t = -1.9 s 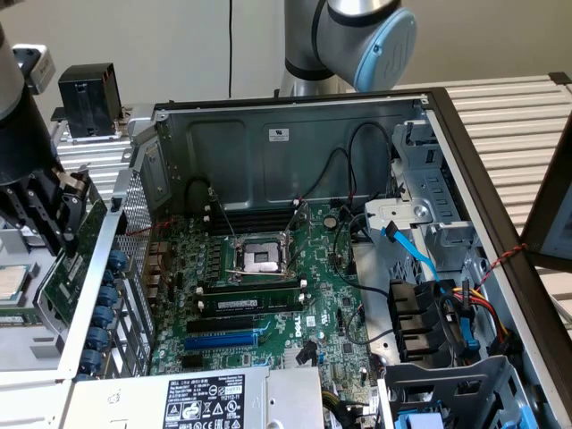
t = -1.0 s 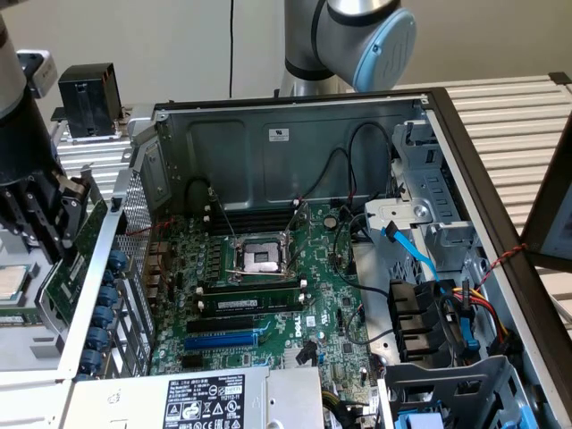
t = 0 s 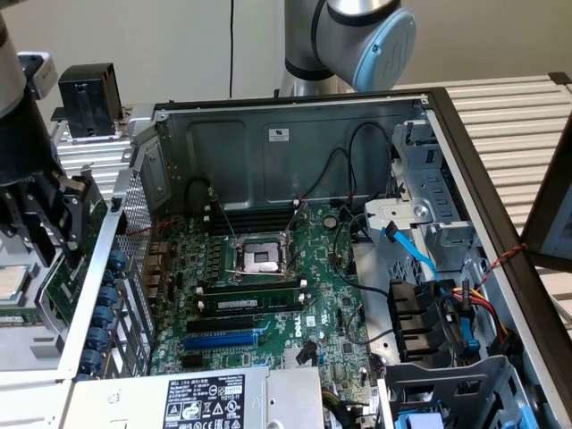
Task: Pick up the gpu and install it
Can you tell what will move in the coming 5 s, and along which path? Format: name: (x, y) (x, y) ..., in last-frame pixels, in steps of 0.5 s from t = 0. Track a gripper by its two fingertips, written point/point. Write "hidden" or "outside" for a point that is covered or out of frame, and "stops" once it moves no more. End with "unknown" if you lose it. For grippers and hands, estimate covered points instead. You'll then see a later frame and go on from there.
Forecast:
black two-finger gripper: (47, 267)/(74, 267) (52, 269)/(79, 269) (57, 270)/(82, 270) (61, 270)/(85, 270) (64, 270)/(88, 270) (68, 271)/(91, 271) (70, 271)/(91, 271) stops

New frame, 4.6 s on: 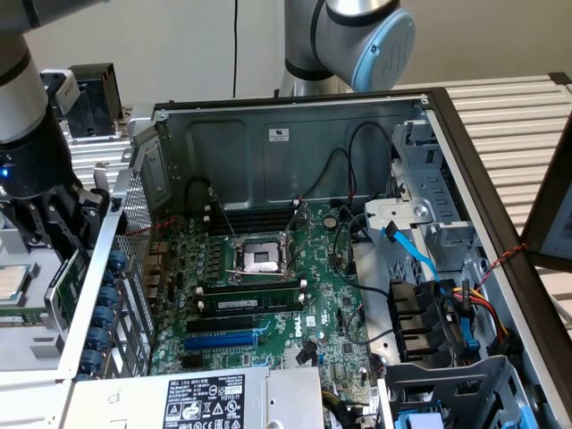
green graphics card with black fan: (81, 258) (81, 258) (81, 258) (81, 258) (80, 258) (75, 249) (70, 240) (65, 231) (60, 218) (54, 201) (48, 184)
black two-finger gripper: (73, 271)/(92, 271) (74, 271)/(91, 271) (74, 270)/(90, 270) (75, 270)/(89, 270) (75, 270)/(88, 270) (70, 262)/(84, 262) (66, 253)/(80, 253) (61, 245)/(75, 245) (55, 231)/(70, 231) (49, 213)/(63, 213) (42, 195)/(57, 195)

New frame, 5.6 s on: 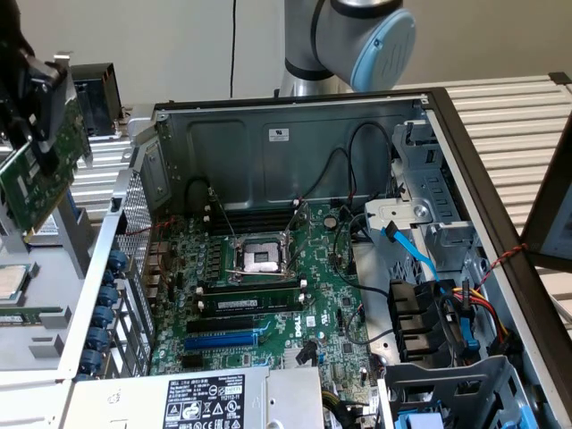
green graphics card with black fan: (41, 164) (45, 144) (49, 125) (53, 106) (57, 87) (69, 79) (83, 73) (97, 67) (111, 61) (128, 53) (139, 50)
black two-finger gripper: (35, 173)/(50, 173) (39, 153)/(55, 153) (43, 133)/(59, 133) (48, 113)/(64, 112) (52, 93)/(69, 92) (65, 84)/(82, 83) (80, 77)/(97, 76) (96, 71)/(112, 70) (112, 64)/(128, 63) (130, 55)/(146, 54) (143, 50)/(157, 49)

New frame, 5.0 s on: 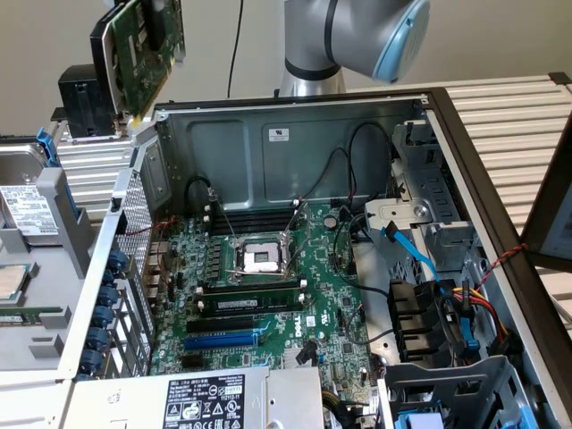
green graphics card with black fan: (139, 50) (147, 49) (149, 49) (151, 48) (160, 47) (179, 46) (191, 44) (203, 44) (218, 47) (237, 49) (242, 49)
black two-finger gripper: (143, 50)/(157, 49) (150, 48)/(164, 47) (151, 48)/(166, 47) (153, 48)/(168, 47) (159, 47)/(176, 46) (176, 47)/(195, 46) (187, 45)/(206, 44) (198, 46)/(217, 45) (211, 49)/(229, 48) (228, 52)/(247, 50) (232, 51)/(251, 50)

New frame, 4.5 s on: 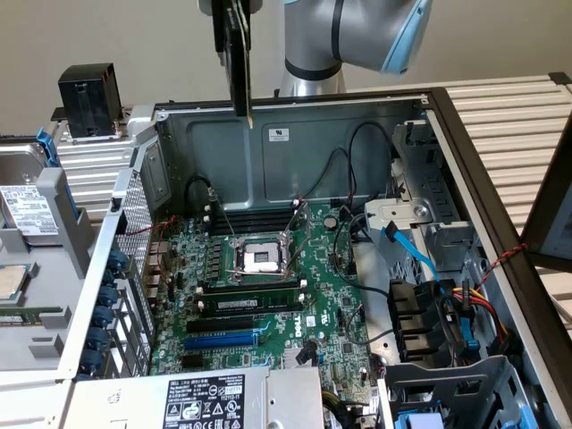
green graphics card with black fan: (237, 49) (242, 49) (245, 48) (245, 48) (244, 48) (244, 48) (242, 49) (242, 52) (241, 55) (241, 63) (240, 71)
black two-finger gripper: (228, 52)/(247, 50) (232, 51)/(251, 50) (234, 51)/(253, 49) (233, 51)/(252, 49) (233, 52)/(252, 49) (232, 52)/(251, 49) (231, 54)/(248, 50) (229, 58)/(247, 53) (228, 63)/(245, 57) (227, 73)/(244, 67) (226, 83)/(242, 76)

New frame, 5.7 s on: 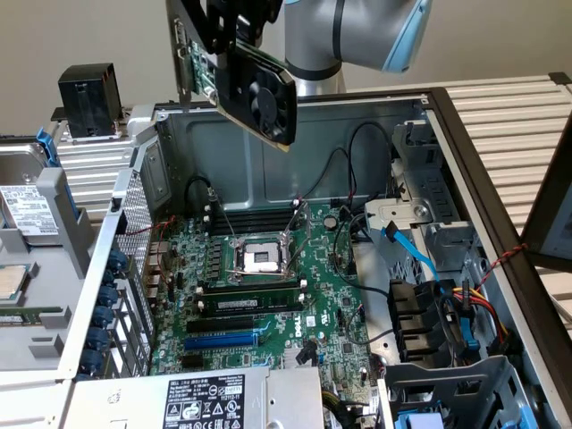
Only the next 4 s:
green graphics card with black fan: (240, 82) (240, 85) (240, 87) (240, 89) (241, 92) (242, 95) (244, 99) (244, 104) (243, 111)
black two-finger gripper: (225, 97)/(240, 89) (227, 101)/(241, 92) (229, 104)/(241, 95) (231, 107)/(242, 98) (233, 110)/(243, 101) (235, 114)/(244, 104) (238, 118)/(245, 108) (240, 124)/(245, 114) (240, 131)/(244, 121)

